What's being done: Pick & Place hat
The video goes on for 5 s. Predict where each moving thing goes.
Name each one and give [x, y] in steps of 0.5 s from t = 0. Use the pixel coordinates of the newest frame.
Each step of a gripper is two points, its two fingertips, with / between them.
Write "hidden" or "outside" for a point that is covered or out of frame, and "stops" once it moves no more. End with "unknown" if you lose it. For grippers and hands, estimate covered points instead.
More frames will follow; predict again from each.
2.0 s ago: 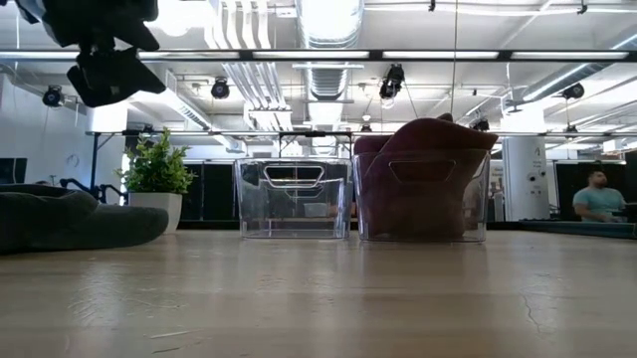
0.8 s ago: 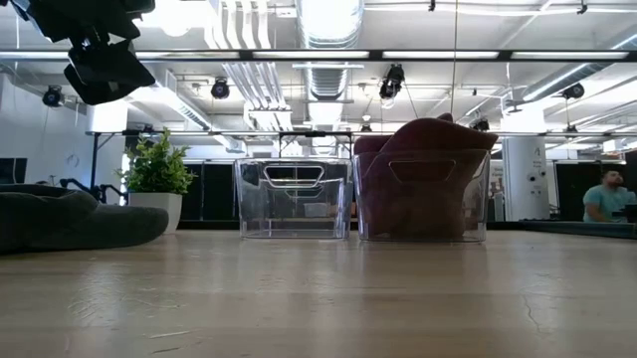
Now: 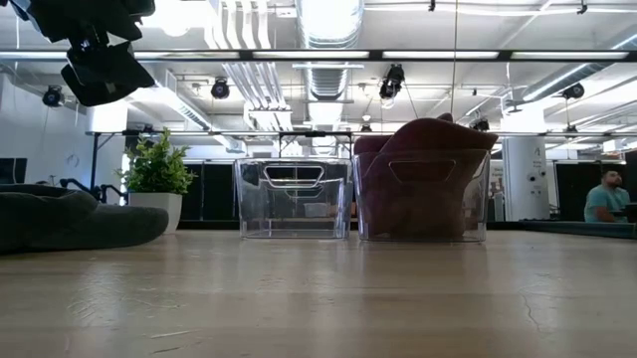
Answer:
dark baseball cap: [66, 219] [66, 219] [66, 219] [66, 219] [66, 219] [66, 219] [66, 219] [66, 219] [46, 226] [39, 222] [47, 203]
robot's left gripper: [148, 87]/[139, 47] [150, 90]/[141, 51] [149, 92]/[140, 53] [148, 92]/[140, 53] [148, 92]/[139, 53] [144, 91]/[135, 50] [48, 103]/[17, 50] [27, 184]/[23, 174] outside outside outside
robot's right gripper: outside outside outside outside outside outside [444, 22]/[426, 81] [215, 134]/[239, 143] [216, 144]/[241, 154] [113, 195]/[147, 217] [58, 184]/[88, 213]

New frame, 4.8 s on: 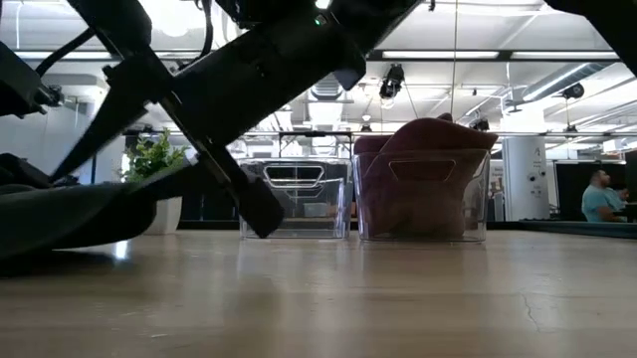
dark baseball cap: [42, 214] [55, 186] [146, 132] [154, 130] [133, 137] [109, 128] [77, 108] [66, 112] [68, 119] [72, 126] [75, 129]
robot's left gripper: outside outside outside [88, 91]/[85, 71] [53, 201]/[50, 178] [85, 214]/[87, 186] [107, 160]/[96, 115] [110, 181]/[81, 140] [78, 164]/[56, 117] [100, 94]/[76, 42] [79, 166]/[76, 131]
robot's right gripper: [56, 185]/[88, 215] [48, 140]/[64, 153] [229, 108]/[229, 107] [258, 74]/[258, 74] [254, 112]/[253, 111] [232, 126]/[231, 125] [155, 73]/[154, 72] [141, 67]/[141, 67] [175, 109]/[174, 108] [182, 126]/[182, 125] [182, 126]/[181, 125]

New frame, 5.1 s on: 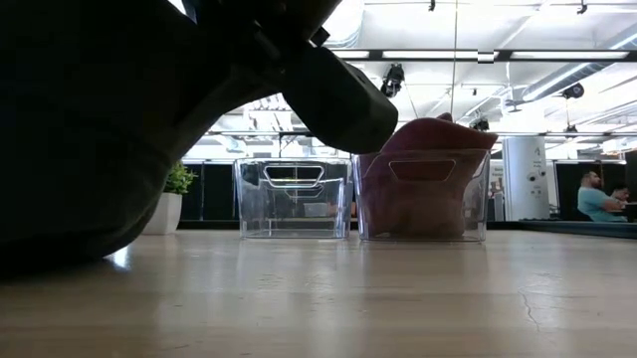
dark baseball cap: [75, 129] [78, 131] [65, 124] [70, 128] [73, 130] [74, 130] [59, 121] [43, 115] [37, 101] [38, 110] [43, 136]
robot's left gripper: [51, 159]/[51, 119] [43, 117]/[47, 94] [17, 205]/[25, 178] [16, 183]/[21, 149] [11, 105]/[22, 69] outside/[9, 159] [45, 211]/[61, 182] [77, 195]/[64, 171] [73, 170]/[52, 147] [61, 162]/[46, 151] [61, 138]/[52, 115]
robot's right gripper: [182, 126]/[181, 125] [188, 133]/[188, 132] [163, 113]/[162, 113] [170, 124]/[170, 123] [177, 132]/[176, 132] [182, 131]/[181, 130] [154, 123]/[154, 122] [121, 100]/[121, 99] [113, 90]/[112, 90] [125, 129]/[125, 128] [131, 159]/[130, 158]

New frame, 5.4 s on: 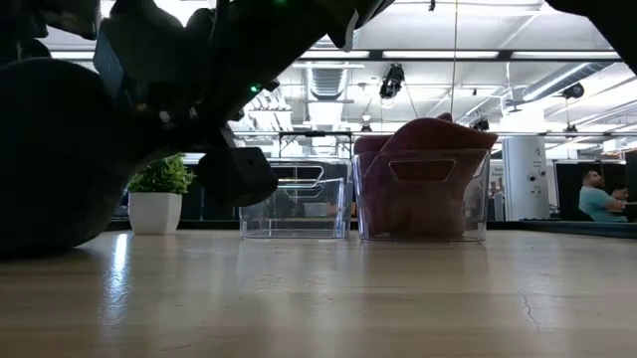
dark baseball cap: [48, 157] [40, 140] [34, 126] [32, 122] [34, 119] [40, 110] [46, 101] [136, 71] [232, 52] [261, 79] [296, 120]
robot's left gripper: [24, 129]/[14, 118] outside outside outside outside outside [13, 136]/[1, 126] outside outside [123, 39]/[129, 25] [117, 67]/[124, 56]
robot's right gripper: [139, 160]/[139, 160] [132, 147]/[132, 146] [113, 133]/[113, 132] [116, 133]/[116, 132] [106, 150]/[105, 149] [102, 155]/[102, 155] [112, 143]/[112, 142] [203, 68]/[203, 67] [260, 34]/[261, 34] [278, 73]/[278, 73] [338, 122]/[338, 122]

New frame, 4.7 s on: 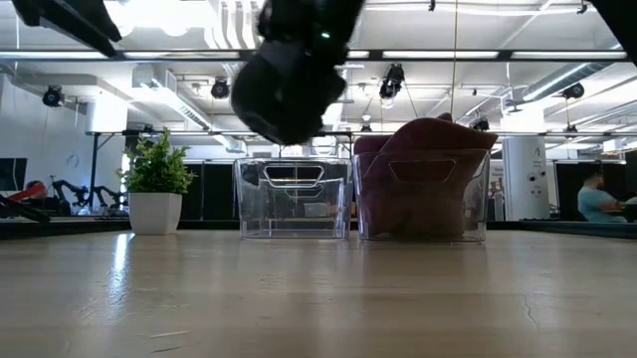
dark baseball cap: [279, 93] [298, 134] [297, 161] [293, 162] [289, 167] [287, 173] [288, 175] stops
clear plastic bin: [294, 198] [294, 198] [289, 198] [280, 198] stops
robot's left gripper: [113, 57]/[119, 44] [118, 68]/[125, 57] [127, 66]/[136, 52] [146, 74]/[157, 57] [190, 151]/[207, 150] [227, 166]/[241, 163] [198, 114]/[209, 100] [188, 96]/[193, 75] [180, 105]/[172, 81] [173, 131]/[159, 113] [175, 160]/[160, 147]
robot's right gripper: [308, 88]/[308, 87] [349, 136]/[349, 136] [348, 146]/[348, 146] [340, 142]/[340, 142] [335, 146]/[335, 145] [318, 158]/[314, 152] [309, 151]/[300, 137] [375, 105]/[366, 103] outside outside outside

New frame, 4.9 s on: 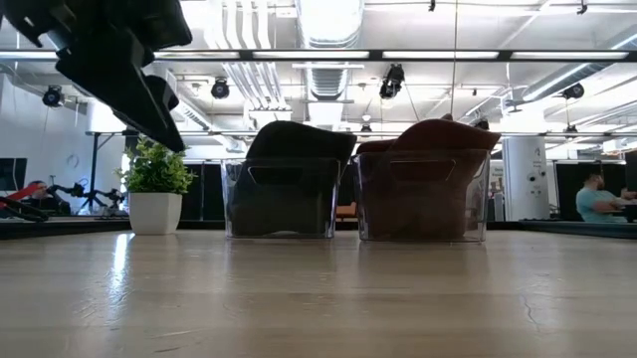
washed gray baseball cap: hidden hidden hidden [211, 240] [302, 238] [247, 238] [269, 237] [297, 235] [323, 203] [345, 122] [345, 141]
robot's left gripper: [178, 154]/[164, 140] [176, 158]/[160, 144] [159, 165]/[143, 147] [144, 197]/[137, 173] [170, 182]/[156, 149] [172, 219]/[157, 187] [158, 239]/[142, 208] [195, 269]/[183, 241] [227, 191]/[219, 161] [184, 72]/[180, 43] [192, 101]/[182, 71]
robot's right gripper: outside outside outside [316, 177]/[352, 211] [443, 211]/[478, 222] [386, 114]/[421, 148] [366, 184]/[401, 219] [359, 199]/[387, 227] [390, 185]/[390, 185] [376, 9]/[376, 9] [440, 104]/[433, 102]

